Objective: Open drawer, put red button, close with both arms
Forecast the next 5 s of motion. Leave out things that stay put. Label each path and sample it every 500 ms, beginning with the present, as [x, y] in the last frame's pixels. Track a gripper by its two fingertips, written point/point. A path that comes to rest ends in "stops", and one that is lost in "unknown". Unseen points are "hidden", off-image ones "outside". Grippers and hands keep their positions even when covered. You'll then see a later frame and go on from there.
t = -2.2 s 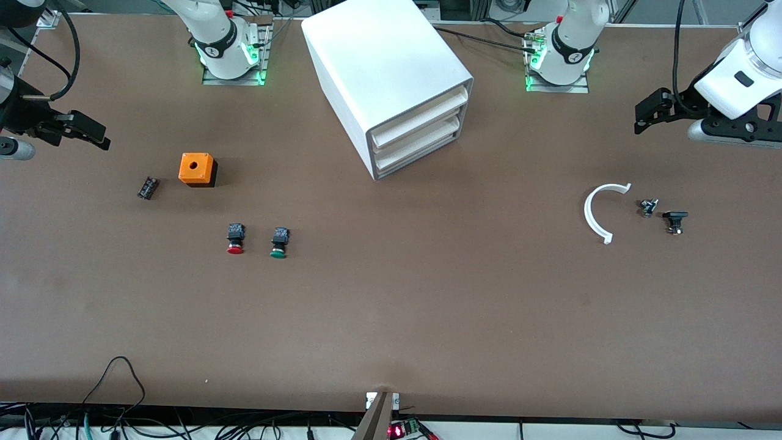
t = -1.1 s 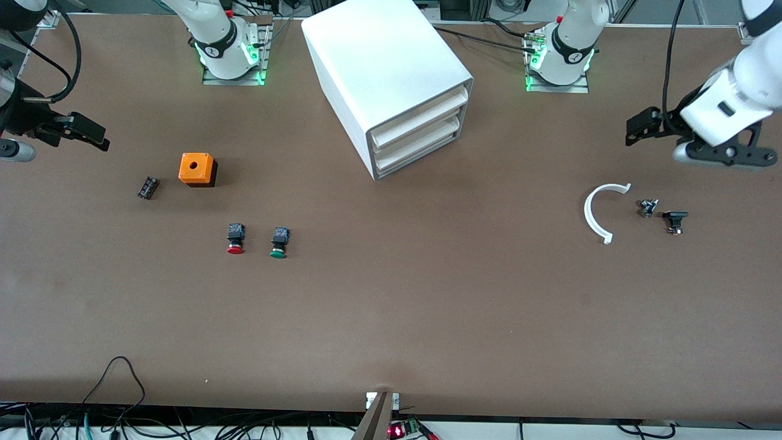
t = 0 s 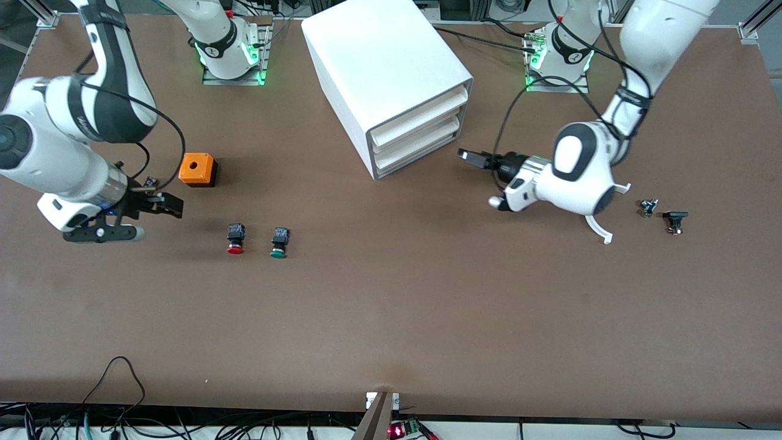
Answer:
red push button: [236, 238] [236, 238] [236, 238] [236, 238] [236, 238] [231, 245] [233, 257] [279, 247] [361, 204] [426, 160] [431, 157]
white drawer: [398, 104] [398, 104] [398, 104] [398, 104] [432, 149] [437, 158] stops
robot's left gripper: [459, 152]/[479, 155] [428, 125]/[447, 133] [426, 119]/[438, 125] [431, 123]/[437, 125] [472, 171]/[476, 173] [494, 186]/[511, 193] [593, 195]/[618, 204] [651, 153]/[699, 158] [649, 147]/[698, 147] stops
robot's right gripper: [138, 215]/[177, 214] [180, 235]/[216, 232] [205, 238]/[239, 234] [214, 233]/[246, 229] [223, 232]/[243, 229] [226, 235]/[239, 234] [214, 249]/[229, 247] [263, 250]/[279, 241] [359, 206]/[367, 190] [413, 172]/[414, 157] [416, 171]/[414, 158]

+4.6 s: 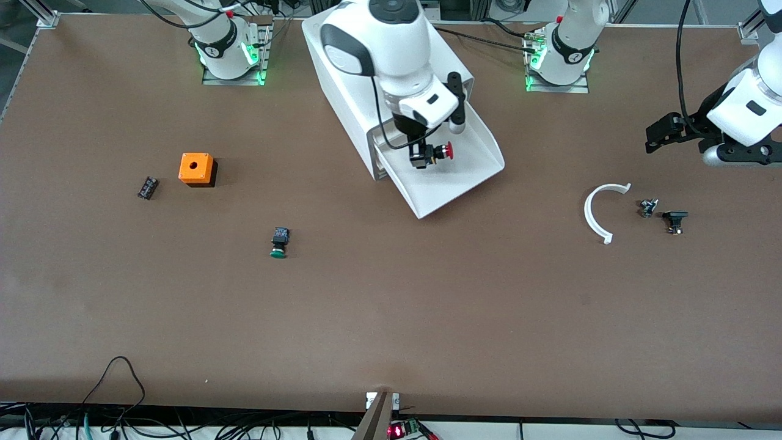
red push button: [437, 152] [429, 159] [435, 161] [437, 163] [437, 164] [437, 165] [424, 149] [407, 127] hidden hidden hidden
white drawer: [437, 158] [437, 158] [437, 158] [437, 158] [437, 158] [437, 158] [423, 139] [402, 110] [398, 104] stops
robot's left gripper: [649, 149]/[698, 149] [647, 150]/[696, 150] [639, 158]/[685, 158] [626, 167]/[670, 168] [579, 201]/[617, 194] [499, 207]/[530, 194] [474, 192]/[502, 179] [425, 143]/[457, 138] [438, 162]/[470, 155] [550, 193]/[591, 196] [653, 133]/[705, 143]
robot's right gripper: [421, 167]/[420, 153] [415, 174]/[412, 161] [426, 171]/[422, 159] [430, 177]/[425, 151] [426, 186]/[433, 155] [325, 216]/[364, 196] [221, 193]/[268, 198] [96, 192]/[142, 208] [56, 162]/[103, 172] [56, 145]/[104, 150] [57, 147]/[105, 152]

